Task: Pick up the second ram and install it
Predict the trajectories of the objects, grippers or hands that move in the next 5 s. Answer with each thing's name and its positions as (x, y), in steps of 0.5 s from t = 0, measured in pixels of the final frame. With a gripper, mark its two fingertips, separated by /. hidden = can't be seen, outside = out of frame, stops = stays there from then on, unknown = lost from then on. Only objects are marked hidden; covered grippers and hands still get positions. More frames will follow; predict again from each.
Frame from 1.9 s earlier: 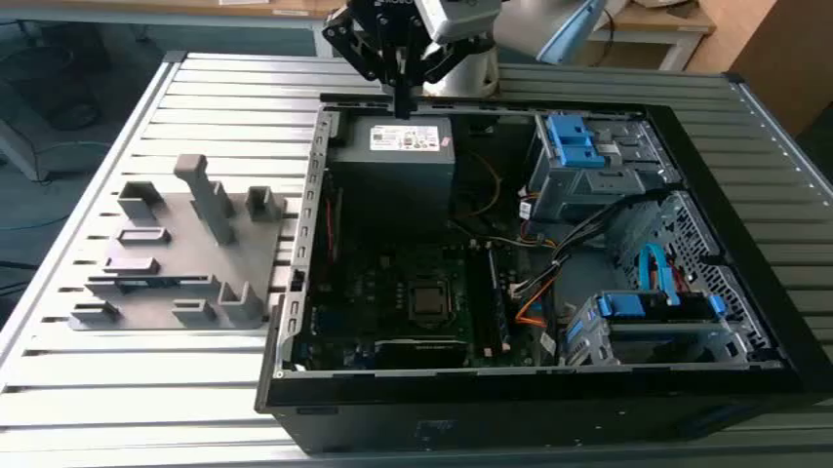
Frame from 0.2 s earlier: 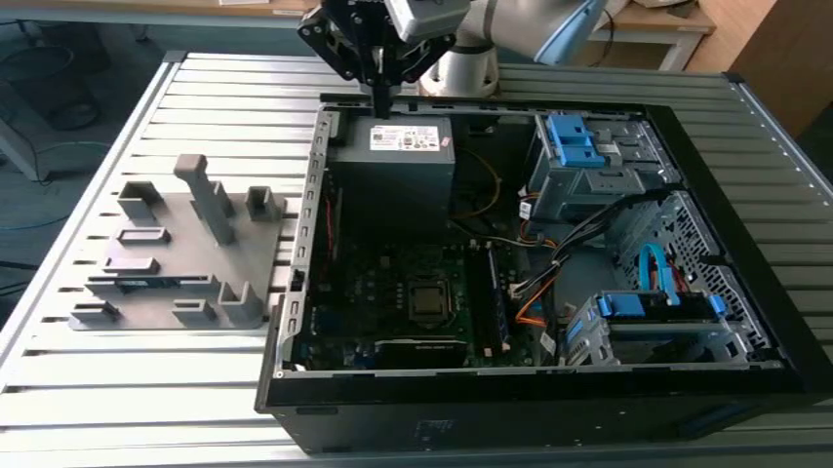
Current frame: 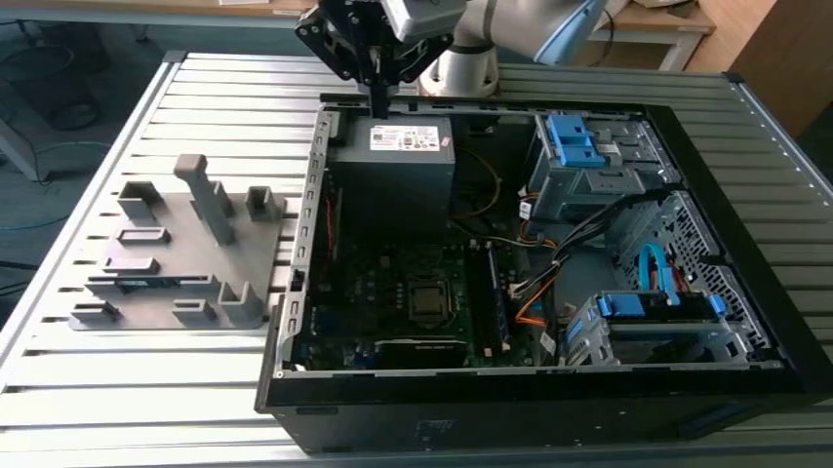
gripper: (381, 112)/(381, 112) (377, 112)/(377, 112) (373, 112)/(373, 112) (371, 112)/(371, 112) (368, 112)/(368, 112) (366, 112)/(366, 111) (363, 111)/(363, 111) (362, 111)/(362, 111) (361, 112)/(361, 112) (353, 111)/(353, 111) (330, 111)/(330, 111)

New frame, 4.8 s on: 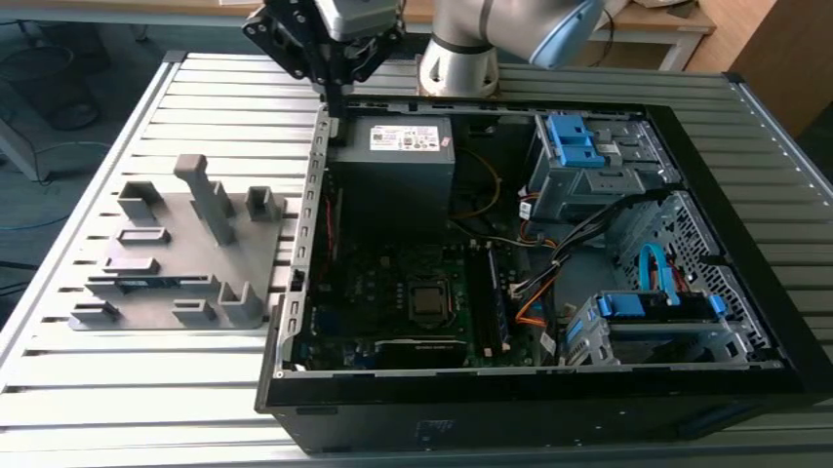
gripper: (339, 111)/(339, 111) (316, 111)/(316, 111) (305, 112)/(305, 112) (289, 112)/(289, 112) (274, 113)/(274, 113) (262, 114)/(262, 114) (251, 114)/(251, 114) (243, 114)/(243, 114) (233, 114)/(233, 114) (223, 114)/(222, 114) (209, 114)/(209, 114)

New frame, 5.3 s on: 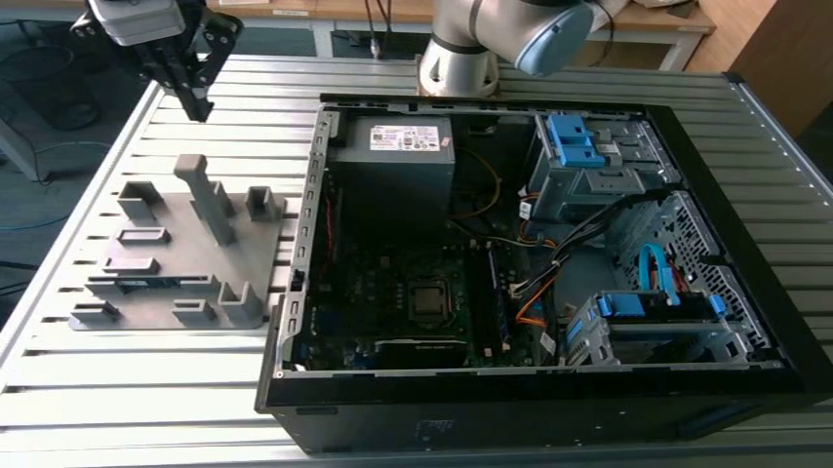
gripper: (202, 114)/(202, 114) (191, 114)/(190, 114) (182, 113)/(181, 113) (172, 113)/(172, 113) (159, 113)/(159, 113) (140, 114)/(140, 114) (128, 120)/(127, 120) (121, 141)/(120, 141) (113, 157)/(113, 157) (108, 168)/(108, 168) (101, 176)/(101, 176)

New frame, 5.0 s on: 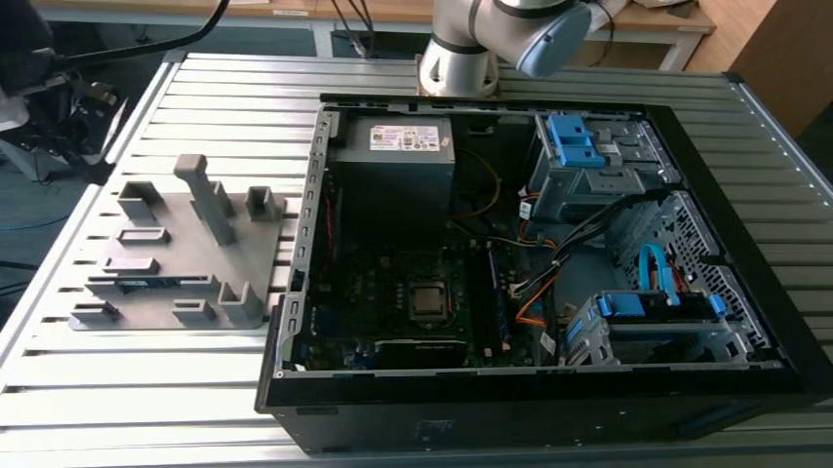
gripper: (101, 176)/(101, 176) (94, 183)/(94, 183) (87, 190)/(86, 190) (81, 198)/(81, 198) (81, 207)/(81, 207) (81, 215)/(80, 215) (78, 224)/(78, 224) (75, 233)/(75, 233) (74, 241)/(73, 241) (72, 249)/(72, 249) (73, 257)/(72, 257)

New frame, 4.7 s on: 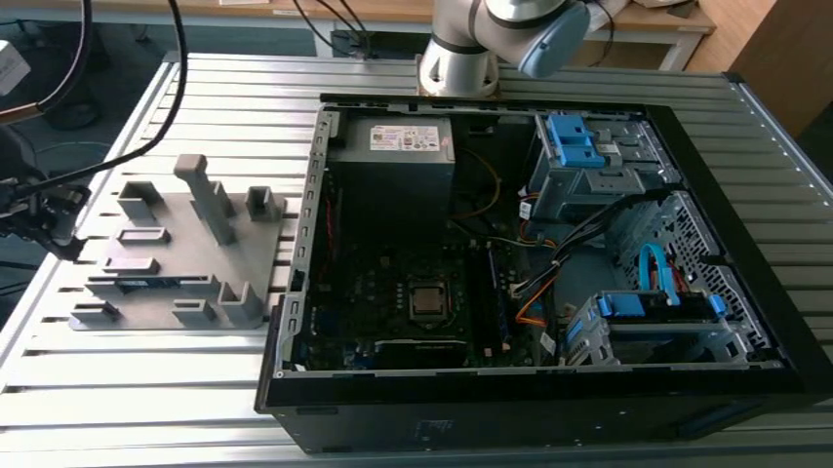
gripper: (72, 252)/(72, 252) (74, 260)/(74, 260) (85, 265)/(85, 265) (101, 270)/(101, 270) (118, 273)/(117, 273) (133, 273)/(133, 273) (144, 273)/(143, 273) (149, 270)/(149, 270) stops

